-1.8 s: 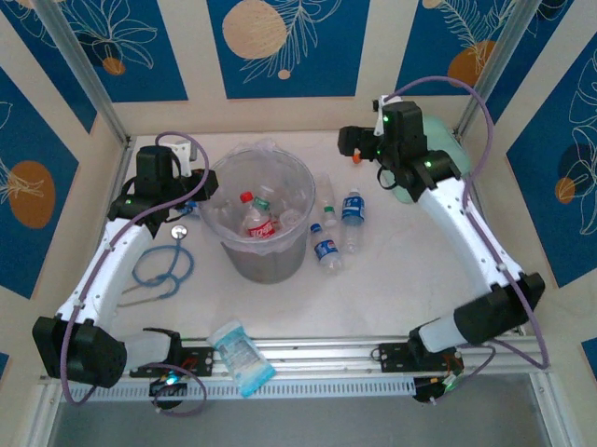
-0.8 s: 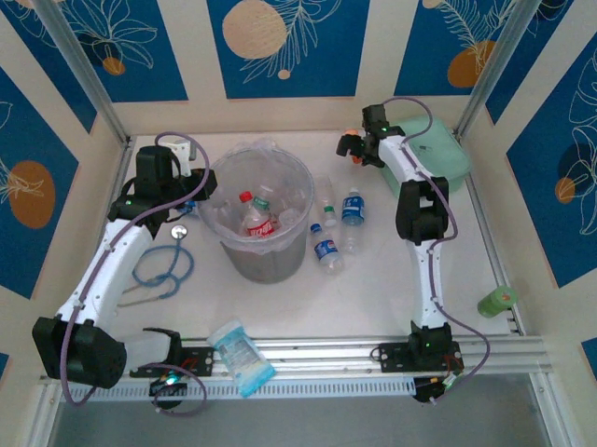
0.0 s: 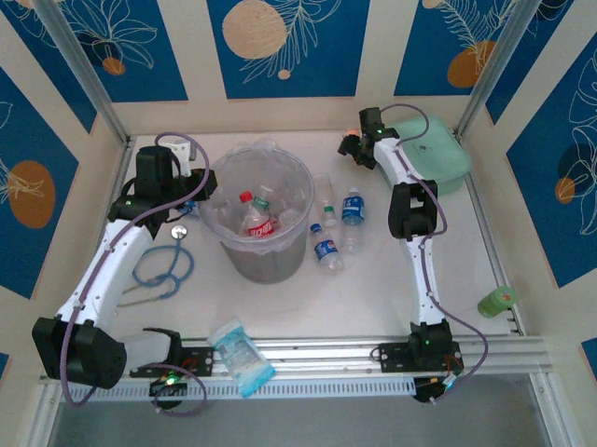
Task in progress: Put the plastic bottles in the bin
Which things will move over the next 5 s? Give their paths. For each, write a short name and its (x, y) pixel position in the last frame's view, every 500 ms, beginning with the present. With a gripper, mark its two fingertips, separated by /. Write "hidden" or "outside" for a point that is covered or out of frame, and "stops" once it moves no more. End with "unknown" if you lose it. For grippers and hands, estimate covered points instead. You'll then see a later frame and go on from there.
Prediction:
orange-label bottle: (354, 143) (355, 126) (346, 112) (298, 107) (262, 169) (262, 188) (265, 198) (266, 202) stops
robot's right gripper: (346, 152)/(364, 161) (351, 156)/(358, 159) (350, 124)/(359, 126) (305, 142)/(315, 138) (276, 204)/(284, 198) (276, 207)/(288, 196) (261, 188)/(271, 179) (254, 206)/(256, 204) (259, 189)/(269, 183) (331, 188)/(359, 185) (351, 199)/(380, 211)

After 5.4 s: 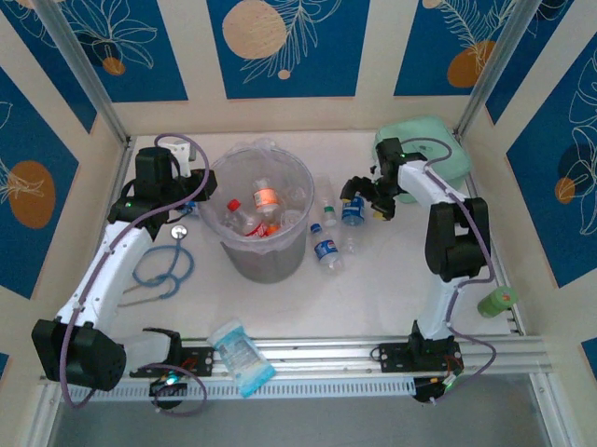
blue-label water bottle with white cap: (353, 221) (353, 221) (353, 221) (353, 220) (365, 209) (366, 178) (322, 162) (273, 166) (265, 173) (270, 178) (275, 187)
robot's right gripper: (347, 202)/(374, 215) (344, 204)/(371, 218) (344, 198)/(368, 210) (350, 199)/(365, 206) (369, 191)/(379, 196) (380, 146)/(390, 150) (300, 141)/(310, 133) (258, 152)/(267, 143) (253, 158)/(261, 150) (253, 162)/(263, 155) (264, 172)/(275, 164)

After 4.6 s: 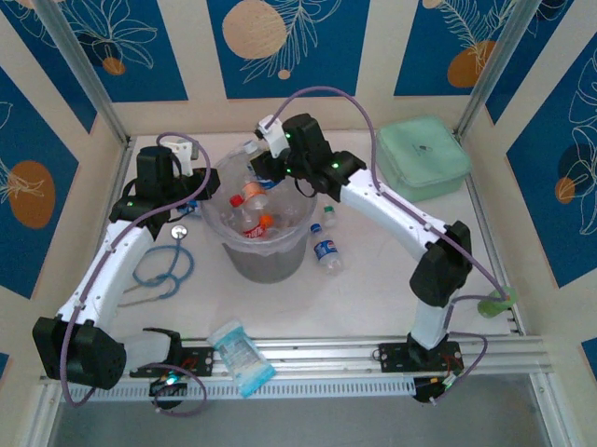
orange-label bottle: (256, 197) (257, 204) (263, 210) (261, 213) (258, 216) stops
blue-label water bottle with white cap: (271, 180) (276, 189) (287, 185) (285, 194) (282, 203) (280, 210) (280, 206) stops
robot's right gripper: (256, 164)/(265, 157) (265, 179)/(282, 167) (264, 157)/(285, 144) (261, 142)/(270, 137) (272, 175)/(273, 174) (273, 186)/(275, 185) (284, 171)/(303, 160) (341, 198)/(365, 199) (316, 189)/(344, 190) (309, 184)/(335, 182) (321, 185)/(337, 184)

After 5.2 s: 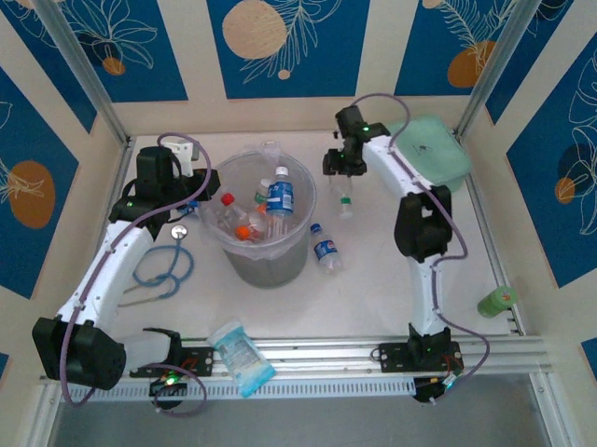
clear bottle with green neck band: (341, 189) (330, 170) (271, 181) (244, 209) (243, 215) (243, 215) (244, 215) (249, 218) (260, 225) (265, 229) (267, 229)
robot's right gripper: (331, 172)/(347, 172) (343, 119)/(357, 119) (258, 160)/(265, 150) (229, 193)/(236, 182) (234, 209)/(242, 199) (238, 208)/(256, 189) (228, 166)/(234, 161) (229, 185)/(233, 182) (247, 225)/(250, 222) (240, 189)/(246, 183) (260, 199)/(266, 196)

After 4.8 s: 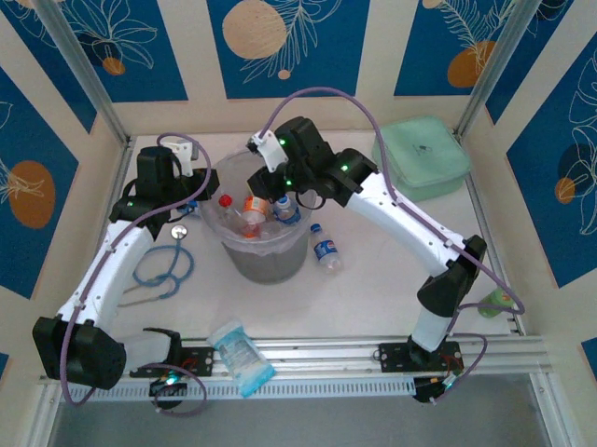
Pepsi bottle with blue cap: (326, 250) (326, 250) (326, 250) (326, 250) (326, 250) (325, 250) (324, 251) (326, 255) (336, 246) (346, 200) (331, 168)
robot's right gripper: (252, 184)/(257, 180) (258, 190)/(265, 185) (342, 164)/(357, 162) (347, 211)/(374, 214) (316, 220)/(346, 222) (312, 230)/(339, 233) (321, 231)/(342, 235) (332, 233)/(344, 237) (346, 236)/(354, 240) (373, 167)/(382, 170) (320, 123)/(329, 121)

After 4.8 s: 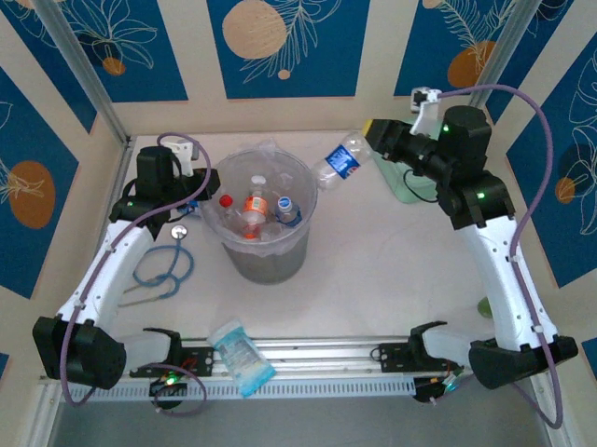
gray bin with plastic liner: (260, 214) (260, 214) (260, 214) (260, 214) (264, 215) (280, 216) (328, 222) (360, 228) stops
orange-label bottle: (255, 212) (253, 212) (251, 211) (250, 210) (255, 212) (271, 214) (317, 220) (348, 226) stops
blue-label water bottle with white cap: (288, 213) (291, 215) (294, 216) (295, 217) (299, 217) (313, 219) (359, 231) (390, 240) stops
clear bottle with green neck band: (267, 229) (272, 230) (277, 231) (279, 231) (284, 232) (299, 234) (343, 244) (373, 253) stops
Pepsi bottle with blue cap: (342, 160) (314, 180) (285, 201) (274, 209) (280, 210) (296, 210) (343, 219) (374, 229) stops
cola bottle with red cap: (237, 223) (237, 222) (236, 221) (236, 221) (239, 221) (253, 221) (298, 224) (328, 227) stops
robot's left gripper: (211, 176)/(217, 176) (213, 176)/(219, 176) (214, 176)/(220, 175) (212, 175)/(218, 175) (216, 176)/(221, 176) (231, 176)/(237, 176) (291, 178)/(297, 178) (315, 180)/(335, 184) (265, 147)/(298, 150) (267, 186)/(294, 175) (274, 187)/(296, 173)
robot's right gripper: (368, 124)/(376, 126) (276, 155)/(285, 149) (272, 185)/(280, 179) (268, 183)/(276, 177) (272, 186)/(297, 170) (341, 160)/(371, 169) (399, 177)/(422, 198) (421, 181)/(443, 204) (421, 183)/(442, 206) (419, 182)/(440, 205) (426, 184)/(444, 208)

